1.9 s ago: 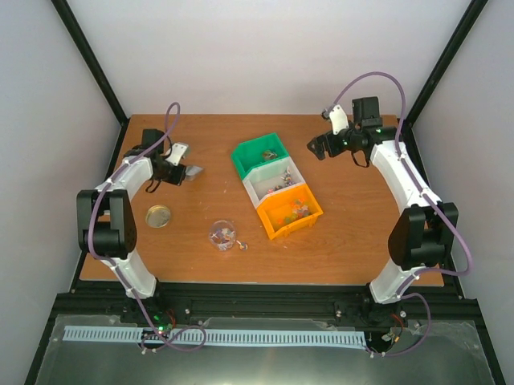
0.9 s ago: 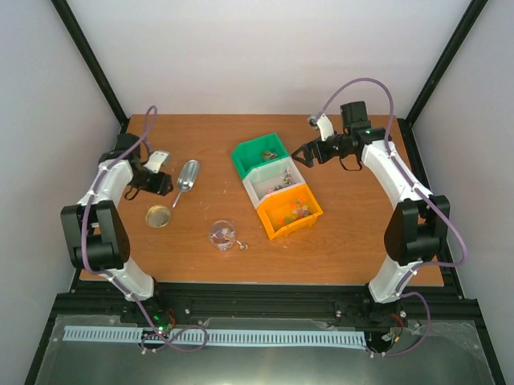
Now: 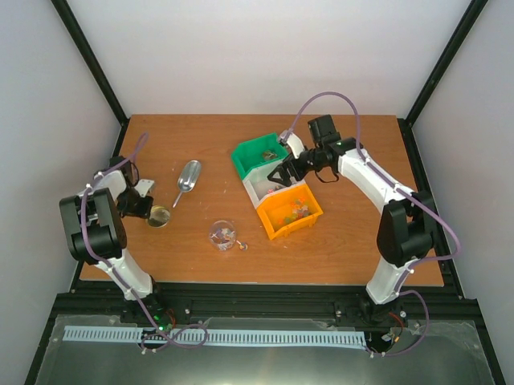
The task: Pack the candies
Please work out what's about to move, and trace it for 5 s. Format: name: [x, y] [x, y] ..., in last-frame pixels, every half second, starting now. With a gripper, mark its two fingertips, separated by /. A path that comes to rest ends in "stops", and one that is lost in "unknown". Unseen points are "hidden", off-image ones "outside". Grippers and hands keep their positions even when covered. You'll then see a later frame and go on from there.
gold jar lid: [158, 216] [153, 219] [151, 191] [203, 188] [220, 194] [222, 196] [222, 196] [221, 184] [220, 171] [221, 167] [225, 172]
robot's left gripper: [140, 215]/[148, 217] [140, 218]/[141, 218] [139, 190]/[140, 190] [195, 185]/[195, 185] [213, 194]/[213, 194] [215, 196]/[215, 196] [214, 197]/[214, 197] [204, 183]/[214, 183] [162, 146]/[188, 162] [175, 154]/[197, 184] [204, 169]/[217, 201]
robot's right gripper: [269, 178]/[284, 163] [269, 175]/[284, 159] [265, 172]/[276, 151] [239, 180]/[237, 158] [235, 195]/[228, 180] [234, 198]/[229, 189] [232, 197]/[230, 194] [232, 197]/[230, 194] [224, 178]/[224, 175] [233, 168]/[234, 167] [235, 168]/[236, 168]

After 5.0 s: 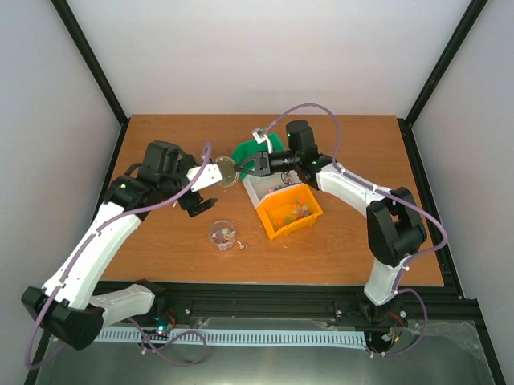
gold jar lid: [225, 172] [224, 182] [224, 183] [224, 185] [225, 187] [224, 189] [224, 193] [223, 200] [222, 219] [221, 230] [220, 232]
robot's left gripper: [204, 168]/[217, 201] [210, 164]/[223, 195] [215, 167]/[227, 197] [217, 168]/[228, 197] [214, 172]/[227, 203] [215, 173]/[227, 203] [217, 173]/[228, 200] [213, 192]/[222, 218] [210, 219]/[217, 243] [215, 218]/[222, 240] [216, 220]/[223, 242]
robot's right gripper: [235, 168]/[236, 168] [233, 174]/[233, 174] [233, 175]/[233, 176] [233, 177]/[234, 177] [234, 178]/[234, 179] [233, 180]/[234, 181] [233, 180]/[234, 181] [238, 180]/[243, 182] [255, 203]/[263, 198] [261, 208]/[269, 199] [264, 208]/[272, 199]

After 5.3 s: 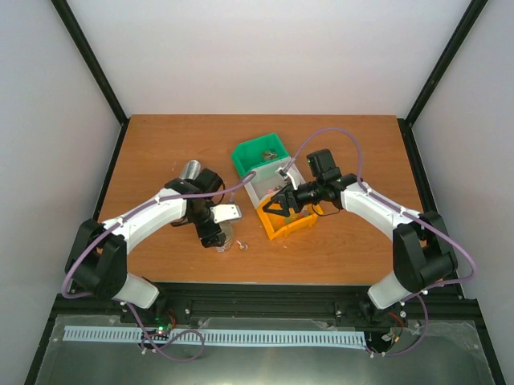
gold jar lid: [220, 233] [222, 235] [225, 227] stops
orange bin: [289, 211] [289, 211] [289, 211] [288, 211] [290, 211] [297, 208] [302, 206] stops
robot's left gripper: [215, 223]/[222, 245] [216, 223]/[223, 246] [221, 214]/[229, 237] [224, 207]/[234, 232] [217, 193]/[231, 218] [212, 197]/[226, 221] [213, 204]/[226, 227] [215, 208]/[225, 232] [214, 222]/[219, 243] [219, 223]/[222, 240] [226, 226]/[227, 237]
robot's right gripper: [264, 208]/[272, 200] [264, 208]/[273, 198] [266, 206]/[275, 195] [267, 220]/[274, 204] [256, 251]/[262, 231] [260, 241]/[268, 224] [254, 235]/[262, 216] [239, 238]/[246, 217] [232, 241]/[238, 219] [229, 241]/[234, 220] [224, 240]/[229, 218]

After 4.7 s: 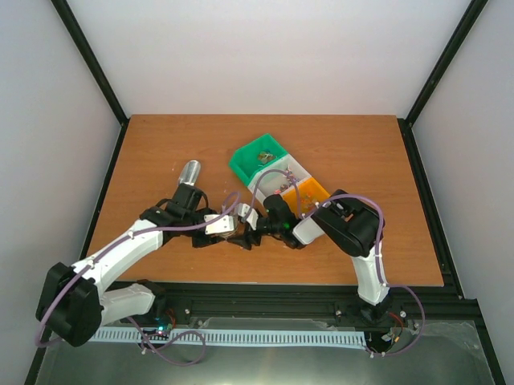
robot's left gripper: [223, 224]/[224, 240] [227, 226]/[227, 237] [226, 226]/[226, 237] [222, 227]/[223, 235] [220, 228]/[221, 234] [211, 228]/[212, 240] [224, 229]/[225, 240] [222, 231]/[223, 238] [211, 222]/[217, 252] [218, 219]/[229, 246] [223, 220]/[232, 245]

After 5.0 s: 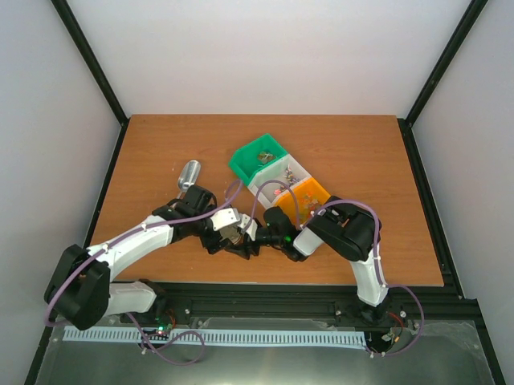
robot's left gripper: [223, 220]/[232, 244] [227, 226]/[230, 251] [229, 224]/[227, 254] [223, 222]/[229, 250] [225, 223]/[233, 249] [226, 226]/[231, 251] [229, 226]/[227, 255] [221, 227]/[229, 255] [224, 225]/[235, 248] [229, 228]/[231, 254] [230, 228]/[229, 257]
robot's right gripper: [226, 249]/[230, 227] [228, 255]/[231, 232] [229, 258]/[231, 235] [228, 254]/[232, 232] [228, 251]/[233, 229] [229, 254]/[232, 231] [230, 258]/[232, 235] [229, 255]/[233, 232] [228, 252]/[233, 229] [230, 257]/[233, 234] [232, 260]/[234, 237]

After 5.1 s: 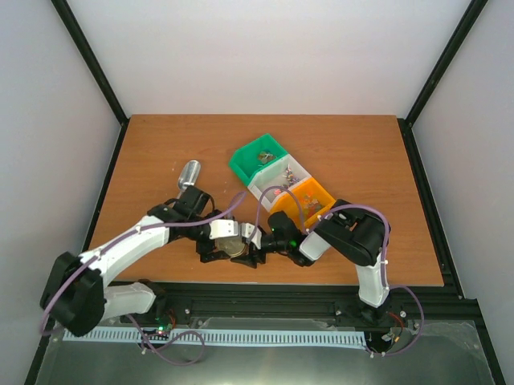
gold jar lid: [231, 243] [233, 238] [234, 238] [234, 244] [233, 242] [237, 236] [237, 239] [237, 243] [237, 238] [238, 234] [239, 233]
glass candy jar: [232, 246] [234, 242] [235, 242] [235, 247] [234, 245] [237, 240] [238, 242] [238, 245] [238, 242] [239, 238] [239, 237]
robot's left gripper: [228, 228]/[229, 257] [226, 225]/[237, 251] [228, 226]/[237, 249] [236, 231]/[232, 258] [227, 228]/[233, 257] [227, 221]/[240, 246] [230, 223]/[240, 245] [239, 231]/[235, 256] [230, 225]/[234, 254] [228, 221]/[240, 246] [231, 223]/[240, 246]

